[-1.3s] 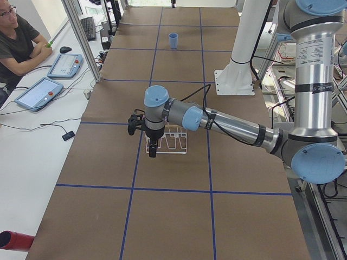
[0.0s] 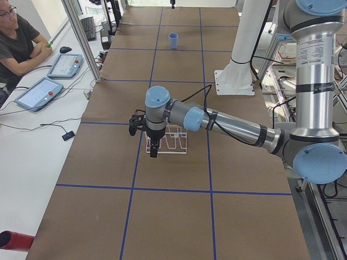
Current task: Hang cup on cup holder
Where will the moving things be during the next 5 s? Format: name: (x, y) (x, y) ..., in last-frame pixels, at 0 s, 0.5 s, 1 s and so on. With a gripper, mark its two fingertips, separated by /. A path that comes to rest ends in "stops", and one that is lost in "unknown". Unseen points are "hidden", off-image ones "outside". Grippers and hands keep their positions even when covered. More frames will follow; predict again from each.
robot's left gripper: (154, 156)/(156, 140) (152, 154)/(155, 138) (150, 150)/(153, 135) stops
robot's right gripper: (173, 9)/(171, 4) (173, 11)/(171, 6) (173, 12)/(170, 8) (172, 18)/(169, 14) (175, 27)/(172, 23) (176, 30)/(173, 27) (175, 33)/(172, 29) (175, 35)/(172, 31) (175, 37)/(173, 32) stops

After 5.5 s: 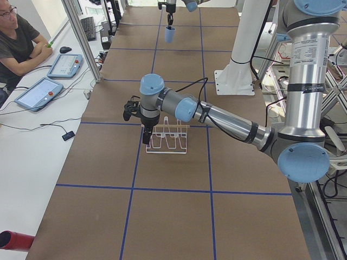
light blue cup: (170, 35) (169, 35) (168, 35) (169, 35) (176, 31) (178, 29) (180, 26) (181, 23) stops
robot's left gripper: (148, 145)/(152, 130) (141, 116)/(144, 101) (144, 86)/(143, 71) (152, 69)/(150, 53) (165, 54)/(161, 39) (172, 44)/(166, 30) (176, 41)/(169, 28) (178, 38)/(171, 25) (182, 37)/(174, 25) (185, 35)/(177, 23) (186, 34)/(179, 23)
robot's right gripper: (170, 30)/(170, 30) (164, 30)/(164, 30) (163, 32)/(163, 32) (170, 34)/(170, 35) (178, 32)/(178, 32) (182, 29)/(183, 30) (185, 26)/(185, 26) stops

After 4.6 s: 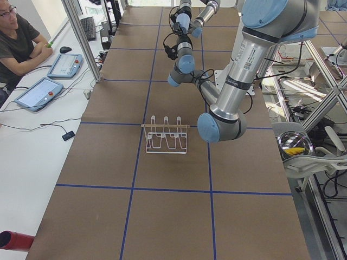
light blue cup: (183, 23) (183, 23) (182, 22) (180, 25) (170, 37) (160, 52) (153, 75) (151, 90) (154, 98) (151, 105) (151, 108)
robot's left gripper: (185, 35)/(178, 23) (186, 33)/(179, 22) (186, 32)/(180, 23) (184, 33)/(179, 24) (173, 41)/(169, 31) (164, 60)/(162, 48) (152, 84)/(154, 73) (155, 91)/(158, 83) (153, 101)/(155, 93) (150, 106)/(152, 98) (149, 107)/(150, 98)
robot's right gripper: (185, 26)/(185, 27) (185, 27)/(185, 27) (184, 25)/(185, 27) (180, 19)/(185, 30) (175, 20)/(175, 31) (166, 22)/(164, 29) (161, 23)/(159, 26) (161, 22)/(159, 23) (159, 20)/(159, 19) (160, 20)/(159, 17) (160, 13)/(158, 9)

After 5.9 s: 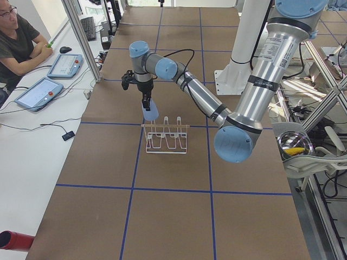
light blue cup: (150, 110) (151, 111) (152, 112) (153, 114) (153, 118) (153, 123) (154, 123) (154, 123) (155, 123) hidden hidden
robot's left gripper: (149, 110)/(150, 101) (148, 113)/(149, 104) (150, 113)/(151, 104) (152, 114)/(153, 105) (152, 119)/(153, 110) (152, 121)/(154, 109) (150, 117)/(153, 105) (135, 129)/(143, 117) (144, 156)/(150, 141) (156, 161)/(160, 144) (160, 154)/(162, 137)
robot's right gripper: (161, 7)/(159, 3) (161, 8)/(159, 3) (161, 8)/(159, 3) (161, 8)/(159, 3) (161, 8)/(159, 3) (161, 7)/(159, 3) (161, 7)/(159, 3) (162, 4)/outside (164, 2)/outside (166, 3)/outside (168, 6)/(167, 2)

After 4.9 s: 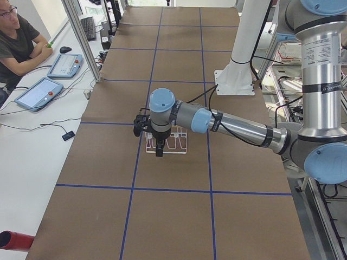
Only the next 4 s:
robot's left gripper: (160, 155)/(162, 138) (161, 155)/(163, 138) (163, 157)/(165, 140) (164, 162)/(168, 145) stops
robot's right gripper: (168, 6)/(166, 1) (171, 7)/(170, 3) (171, 7)/(170, 2) (173, 6)/(172, 1) (176, 7)/(174, 2) stops

